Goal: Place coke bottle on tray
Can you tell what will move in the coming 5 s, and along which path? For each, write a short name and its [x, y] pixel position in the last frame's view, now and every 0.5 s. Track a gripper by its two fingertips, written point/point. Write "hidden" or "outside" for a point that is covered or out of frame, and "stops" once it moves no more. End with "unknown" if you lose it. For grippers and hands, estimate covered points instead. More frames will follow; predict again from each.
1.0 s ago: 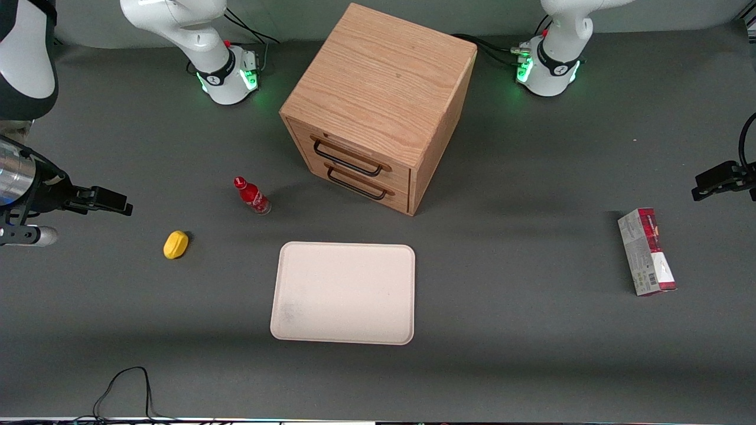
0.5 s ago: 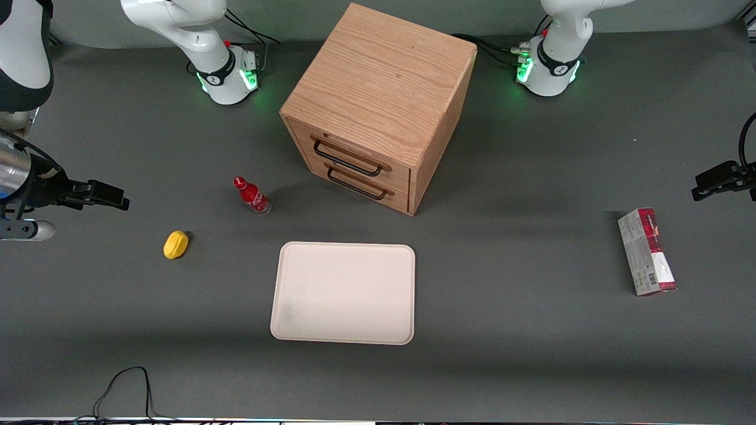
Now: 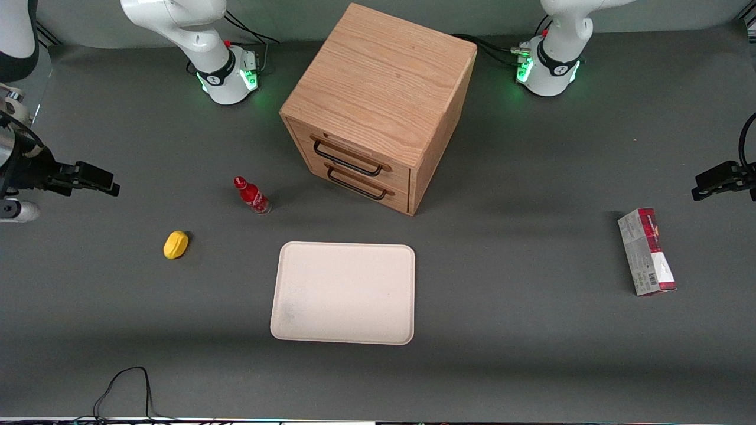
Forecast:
red coke bottle: [253, 196] [253, 196] [253, 196] [253, 196] [253, 196] [253, 196] [253, 196] [237, 203] [211, 214] [184, 225] [218, 258]
gripper: [74, 192]/[117, 192] [77, 181]/[120, 181] [148, 170]/[191, 170] [178, 172]/[215, 173] [216, 188]/[249, 190] [225, 188]/[256, 189] [228, 185]/[257, 187] [239, 186]/[250, 186] [220, 186]/[233, 187] [159, 209]/[173, 211] [213, 288]/[226, 292]

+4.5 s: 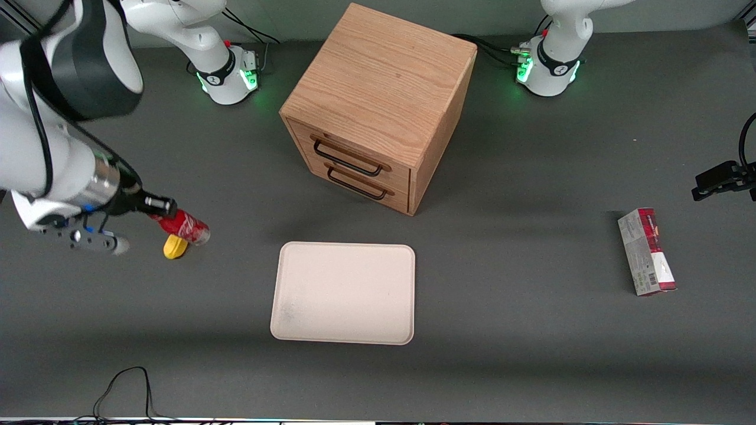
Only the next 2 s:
red coke bottle: [184, 226] [218, 258] [252, 291] [280, 316] [284, 315]
gripper: [159, 209]/[173, 212] [213, 289]/[226, 292] [244, 306]/[256, 311] [263, 307]/[274, 312] [261, 304]/[286, 312]

